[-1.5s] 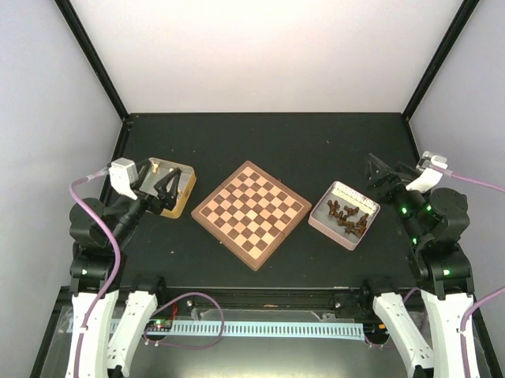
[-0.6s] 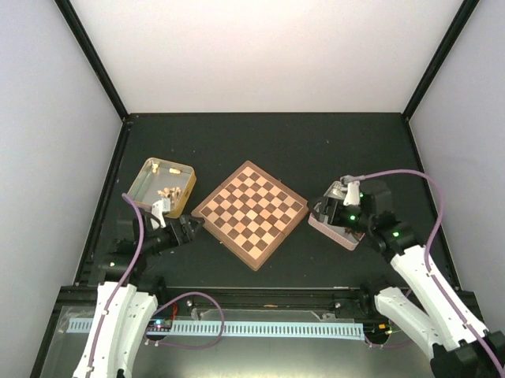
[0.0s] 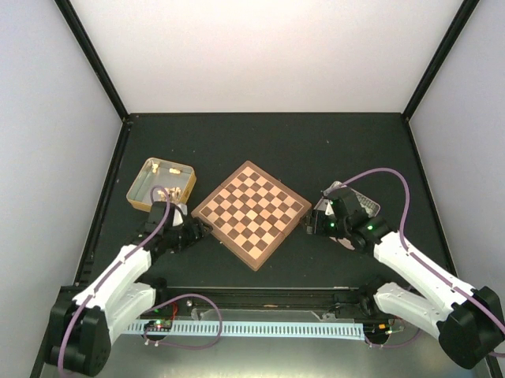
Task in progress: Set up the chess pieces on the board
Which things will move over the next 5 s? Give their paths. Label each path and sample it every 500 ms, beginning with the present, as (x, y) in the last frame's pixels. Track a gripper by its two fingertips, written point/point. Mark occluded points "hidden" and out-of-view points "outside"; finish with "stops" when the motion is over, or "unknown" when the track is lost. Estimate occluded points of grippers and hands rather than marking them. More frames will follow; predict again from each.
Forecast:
robot's left gripper: (198, 239)/(212, 229) (207, 232)/(214, 227) (207, 227)/(216, 221) (198, 216)/(211, 209) (196, 215)/(211, 208) (196, 214)/(211, 207) (189, 208)/(205, 201) (174, 210)/(190, 202) (161, 209)/(179, 200) (161, 211)/(179, 201) (179, 210)/(198, 204)
robot's right gripper: (301, 220)/(319, 223) (316, 199)/(334, 204) (338, 205)/(347, 208) (330, 210)/(338, 211) (329, 209)/(336, 209) (332, 208)/(335, 208) (293, 189)/(295, 189) (225, 209)/(227, 208) (219, 210)/(221, 209) (218, 210)/(223, 208) (220, 208)/(229, 205)

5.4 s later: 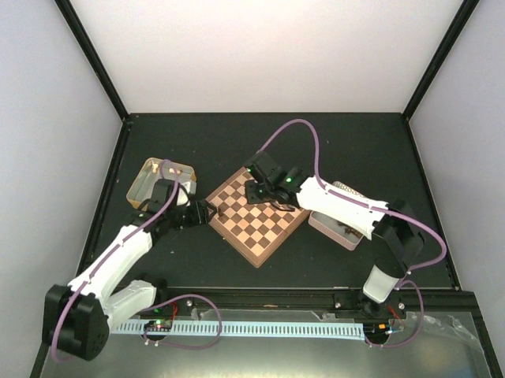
robot's left gripper: (201, 215)/(216, 211) (214, 213)/(225, 211) (212, 215)/(222, 213) (210, 213)/(220, 212) (210, 215)/(220, 214) (210, 214)/(222, 213) (207, 191)/(220, 190) (200, 186)/(215, 185) (200, 186)/(215, 186) (192, 189)/(209, 188) (180, 197)/(207, 194)
robot's right gripper: (247, 193)/(257, 191) (263, 199)/(273, 198) (265, 199)/(275, 197) (265, 199)/(275, 197) (266, 198)/(275, 197) (273, 193)/(283, 193) (333, 202)/(342, 204) (341, 211)/(346, 213) (340, 211)/(343, 212) (332, 199)/(335, 199) (275, 202)/(277, 202)

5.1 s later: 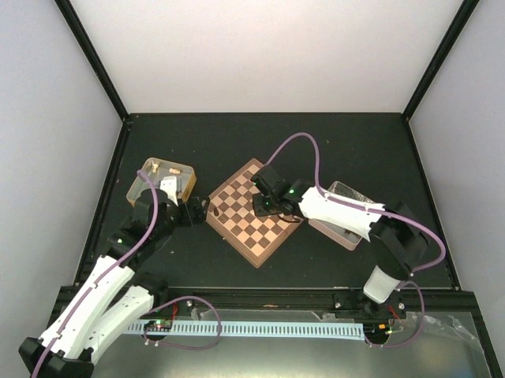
robot's left gripper: (182, 201)/(209, 199) (176, 201)/(204, 199) (168, 204)/(197, 200) (180, 208)/(208, 206) (212, 216)/(224, 215) (222, 217)/(230, 216) (221, 216)/(225, 216) (217, 216)/(227, 216) (213, 210)/(227, 209) (194, 190)/(211, 190) (188, 187)/(208, 188)
robot's right gripper: (259, 205)/(262, 205) (240, 209)/(243, 208) (227, 211)/(230, 210) (226, 212)/(234, 210) (265, 205)/(273, 205) (271, 206)/(278, 207) (273, 205)/(280, 206) (273, 205)/(280, 205) (284, 194)/(292, 195) (334, 192)/(345, 195) (345, 213)/(354, 216)

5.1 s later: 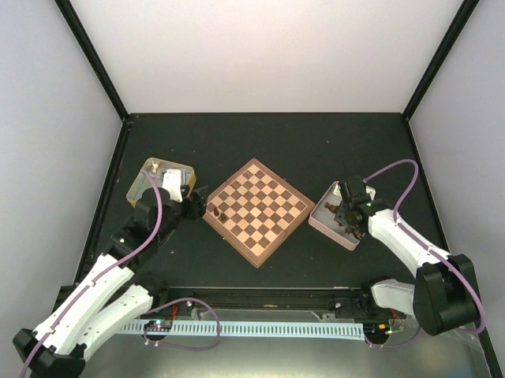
dark brown chess piece: (349, 229) hidden hidden hidden hidden hidden hidden (244, 235) (244, 235) hidden hidden
robot's left gripper: (189, 187)/(208, 188) (190, 187)/(210, 188) (188, 187)/(208, 187) (187, 193)/(206, 191) (187, 196)/(206, 193) (187, 198)/(206, 196) (188, 199)/(208, 197) stops
robot's right gripper: (346, 215)/(355, 219) (350, 227)/(352, 228) (334, 205)/(337, 206) (254, 213)/(257, 212) (243, 233)/(246, 232) (239, 235)/(248, 230) (252, 212)/(263, 210) (248, 219)/(259, 216) (237, 233)/(248, 228) (242, 233)/(246, 231) (236, 229)/(241, 227)

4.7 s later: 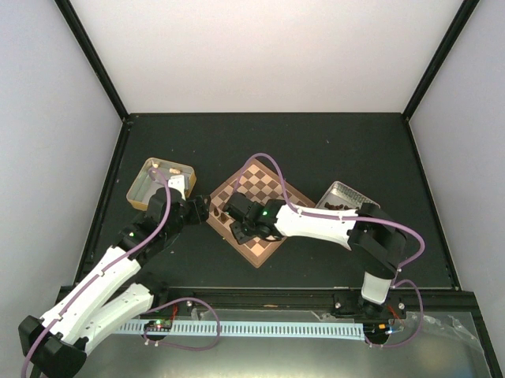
robot's right gripper: (240, 230)/(243, 229) (236, 230)/(241, 227) (234, 229)/(238, 227) (229, 228)/(239, 223) (283, 194)/(296, 193) (347, 206)/(357, 210) (344, 211)/(349, 213) (345, 214)/(347, 215) (334, 204)/(336, 205) (280, 224)/(283, 224) (261, 237)/(264, 237)

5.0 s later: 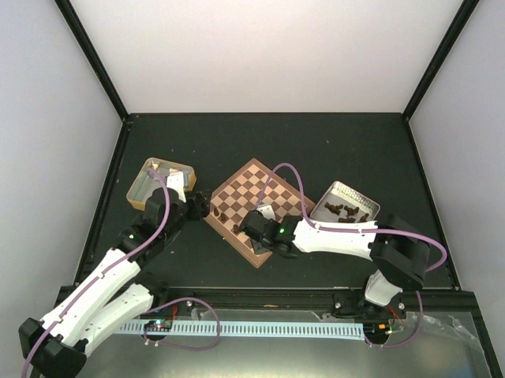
robot's left gripper: (190, 193)/(210, 191) (191, 194)/(210, 193) (196, 197)/(215, 198) (196, 200)/(214, 202) (199, 199)/(217, 201) (205, 197)/(223, 197) (205, 195)/(223, 195) (207, 195)/(225, 196) (208, 190)/(227, 191) (210, 190)/(228, 190) (212, 190)/(231, 190)
robot's right gripper: (262, 237)/(264, 237) (259, 238)/(270, 235) (295, 203)/(311, 205) (334, 196)/(349, 200) (332, 211)/(342, 212) (330, 207)/(343, 209) (331, 208)/(337, 209) (328, 207)/(338, 209) (328, 195)/(334, 197) (326, 197)/(331, 200) (328, 200)/(335, 203)

